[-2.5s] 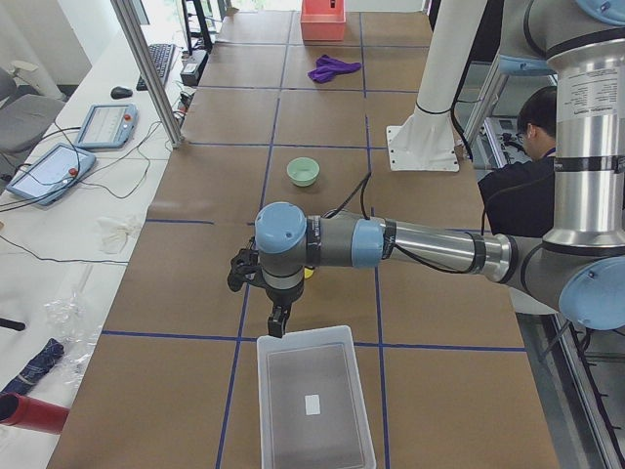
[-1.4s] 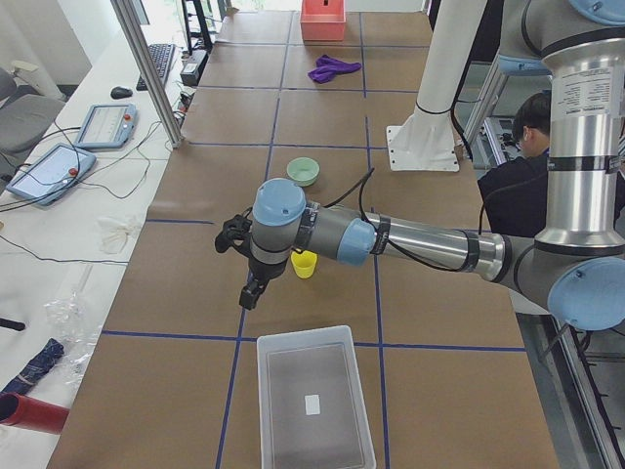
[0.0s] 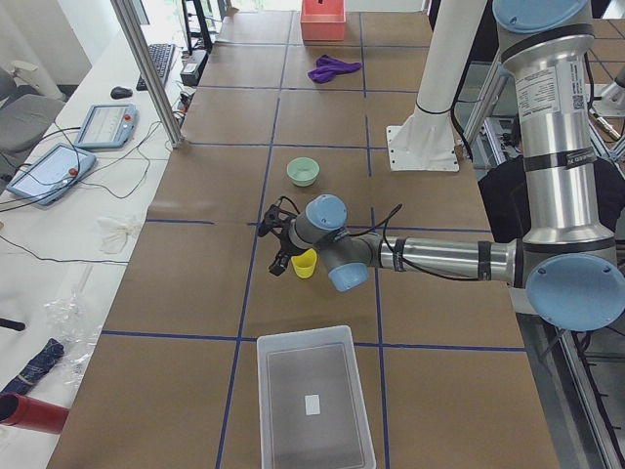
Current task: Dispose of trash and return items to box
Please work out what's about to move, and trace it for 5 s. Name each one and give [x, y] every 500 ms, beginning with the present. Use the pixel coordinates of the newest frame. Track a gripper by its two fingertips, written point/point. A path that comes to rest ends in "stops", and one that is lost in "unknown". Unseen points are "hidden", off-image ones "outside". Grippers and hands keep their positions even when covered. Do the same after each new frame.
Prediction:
yellow cup: [304, 264] [304, 264] [304, 263] [310, 260] [311, 273] [304, 307] [297, 341] [299, 358] [309, 355] [311, 361] [312, 369]
robot's left gripper: [270, 268]/[284, 243] [287, 273]/[292, 254] [293, 279]/[299, 261] [300, 269]/[300, 268] [308, 266]/[308, 265] [294, 291]/[295, 290] [284, 340]/[285, 339] [286, 365]/[287, 364] [297, 358]/[298, 358] [312, 359]/[313, 359] [294, 352]/[311, 337]

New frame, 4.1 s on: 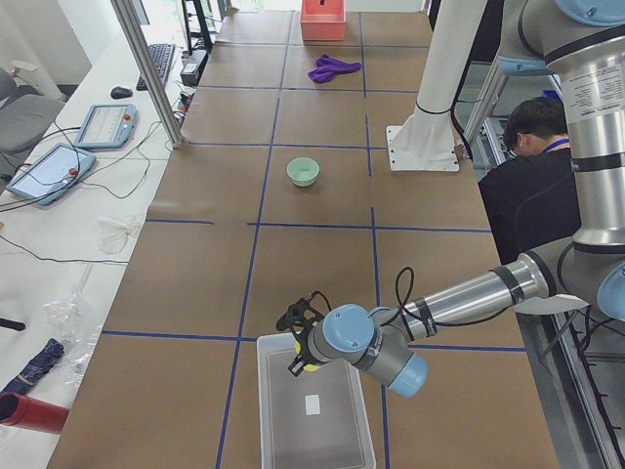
yellow cup: [311, 355] [312, 362] [313, 369] [316, 363] stops
purple cloth: [332, 68] [332, 68] [332, 68] [332, 68] [332, 68] [332, 68] [332, 68] [332, 67] [324, 39] [323, 29] [324, 24]
robot's left gripper: [301, 358]/[302, 357] [312, 359]/[313, 358] [286, 345]/[306, 328] [245, 296]/[273, 276] [229, 277]/[258, 258] [225, 272]/[254, 254] [225, 273]/[255, 254] [226, 273]/[255, 255] [227, 273]/[256, 254] [226, 271]/[255, 252] [225, 269]/[252, 249]
robot's right gripper: [323, 8]/[320, 3] [323, 8]/[320, 3] [320, 10]/[314, 4] [321, 24]/[315, 18] [326, 50]/[322, 44] [334, 73]/[329, 65] [336, 77]/[333, 72] [332, 70]/[332, 69] [324, 37]/[323, 36] outside outside

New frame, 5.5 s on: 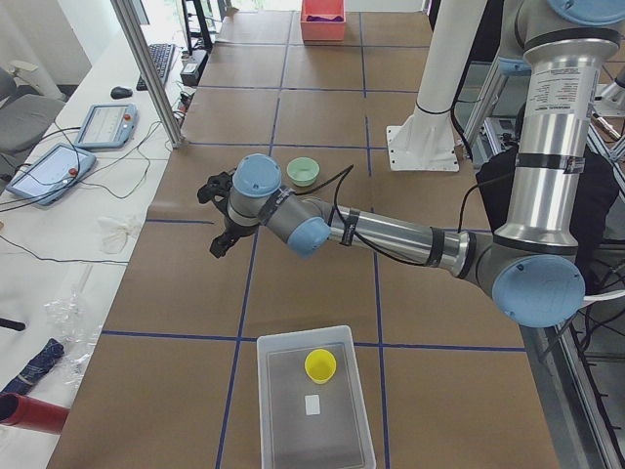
light green bowl: [303, 172] [303, 172] [303, 172] [303, 172] [301, 170] [297, 167] [293, 163] [284, 195] [267, 268] [270, 322] [287, 359]
robot's left gripper: [224, 246]/[248, 225] [248, 206]/[260, 182] [284, 187]/[284, 173] [307, 186]/[306, 172] [309, 188]/[308, 179] [309, 181]/[309, 181] [303, 172]/[303, 171] [270, 194]/[271, 193] [247, 263]/[248, 263] [248, 362]/[249, 361] [282, 408]/[283, 407]
robot's right gripper: outside [320, 0]/outside [316, 5]/outside stops

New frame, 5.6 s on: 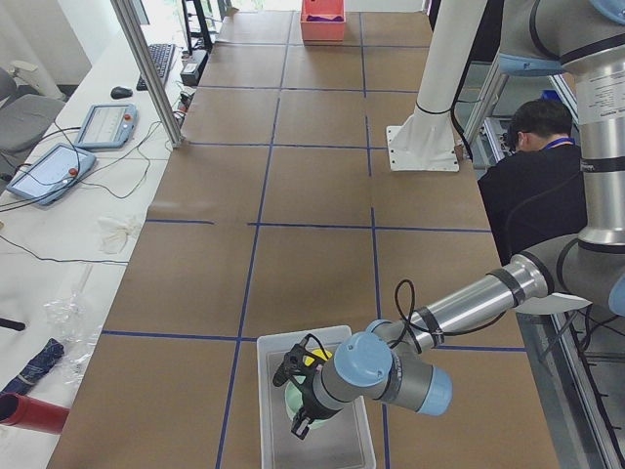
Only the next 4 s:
light green bowl: [309, 403] [301, 437] stops
robot's left gripper: [299, 420]/[300, 419] [293, 422]/[304, 406] [260, 367]/[281, 336] [258, 329]/[277, 299] [294, 347]/[304, 313] [302, 347]/[311, 312] [300, 345]/[309, 310] stops

